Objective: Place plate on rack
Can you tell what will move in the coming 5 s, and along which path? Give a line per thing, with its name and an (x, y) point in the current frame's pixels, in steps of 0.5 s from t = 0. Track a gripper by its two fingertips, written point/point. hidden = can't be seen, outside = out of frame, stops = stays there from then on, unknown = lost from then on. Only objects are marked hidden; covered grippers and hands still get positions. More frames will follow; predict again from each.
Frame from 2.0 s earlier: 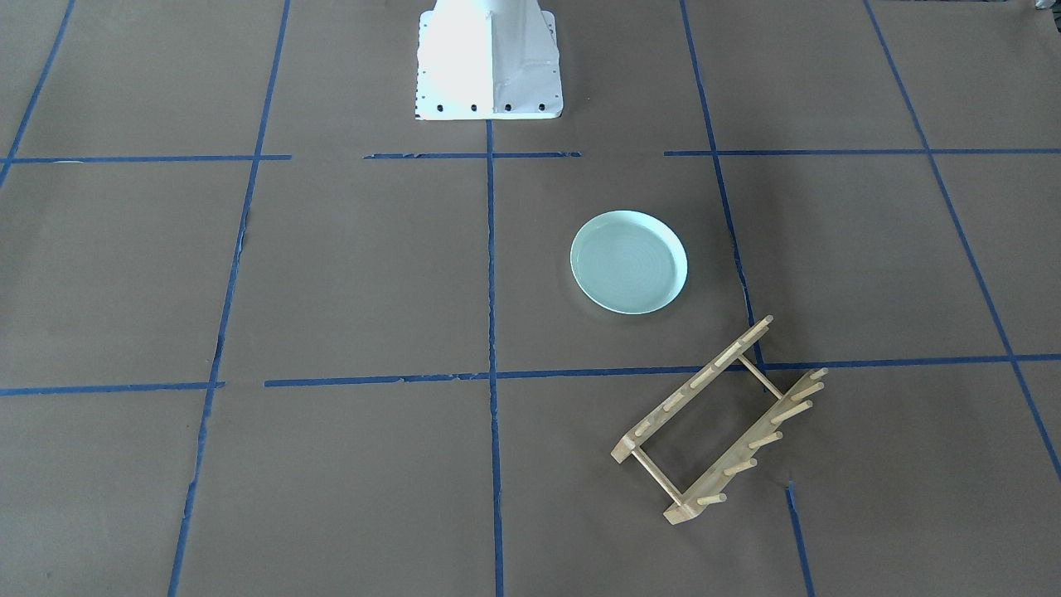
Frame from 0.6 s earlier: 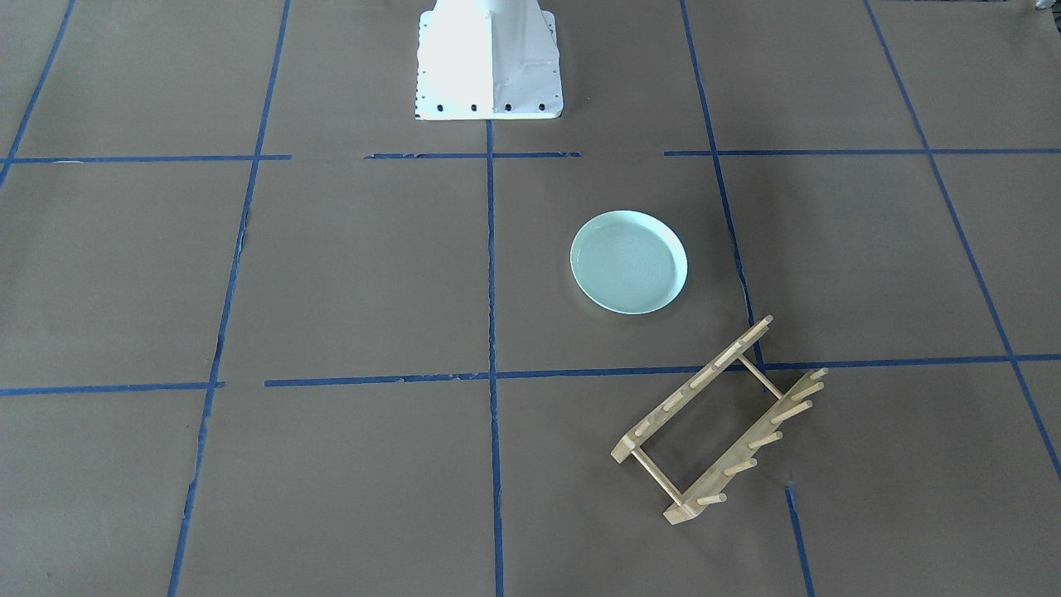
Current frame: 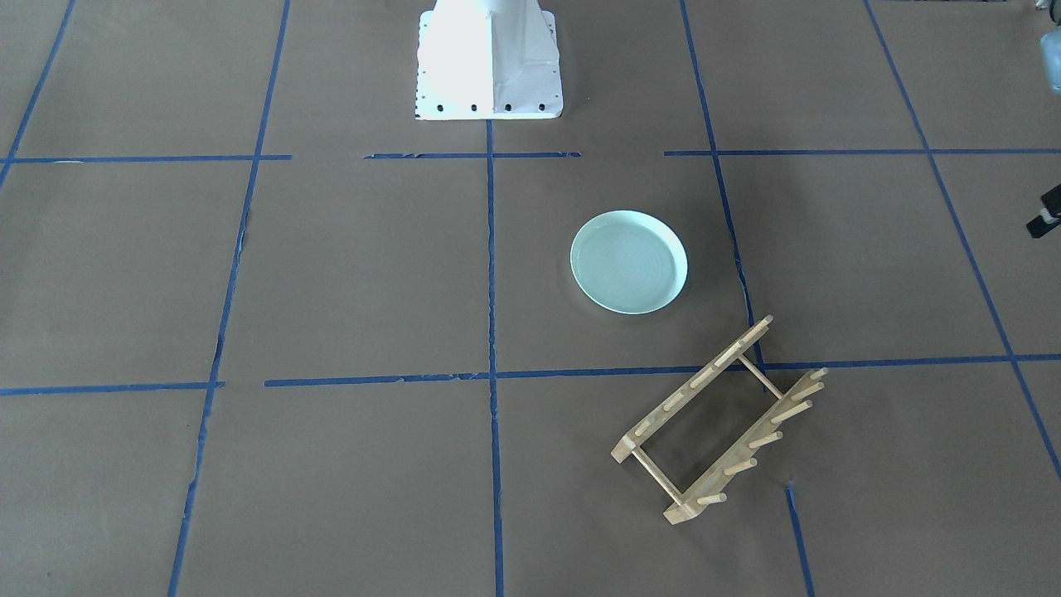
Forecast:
light blue plate: (628, 262) (628, 262) (628, 262) (628, 262) (628, 262) (635, 278) (649, 297) (682, 321) (722, 367) (745, 409) (739, 423)
robot's left gripper: (1058, 247)/(999, 247) (807, 271)/(754, 283) (650, 290)/(596, 308) (615, 285)/(564, 303) (603, 288)/(569, 300) (586, 298)/(585, 299) (592, 286)/(591, 286) (640, 280)/(639, 280) (712, 344)/(711, 344) (757, 402)/(757, 402) (753, 421)/(753, 420)

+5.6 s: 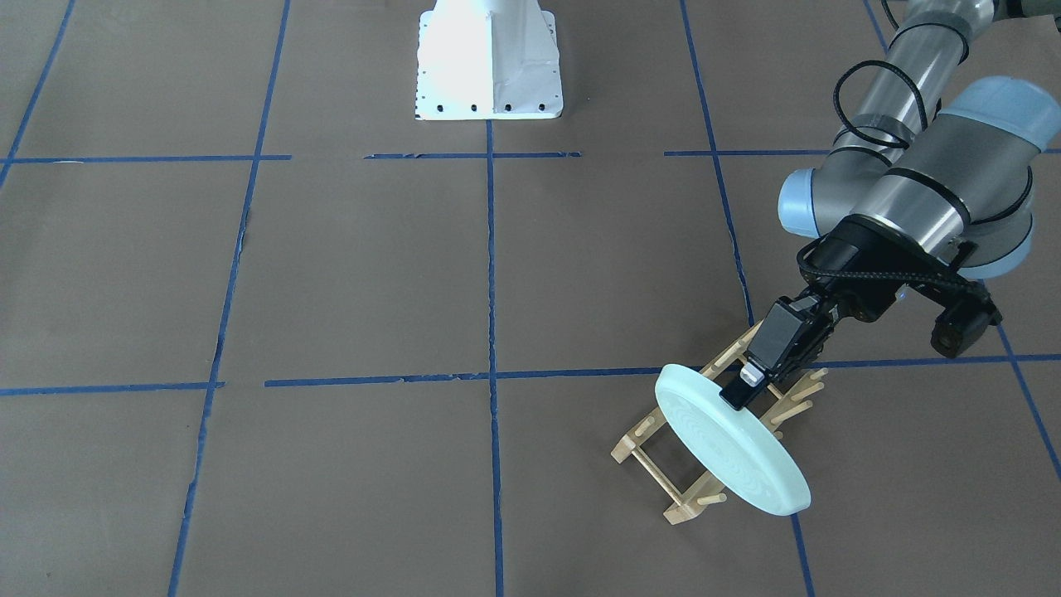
light blue plate: (733, 439) (724, 438) (716, 436) (702, 445) stops
robot's left gripper: (723, 409)/(722, 409) (713, 414)/(713, 414) (699, 414)/(699, 414) (705, 416)/(694, 412) (782, 403)/(749, 394) (1021, 306)/(974, 285) outside outside outside outside outside

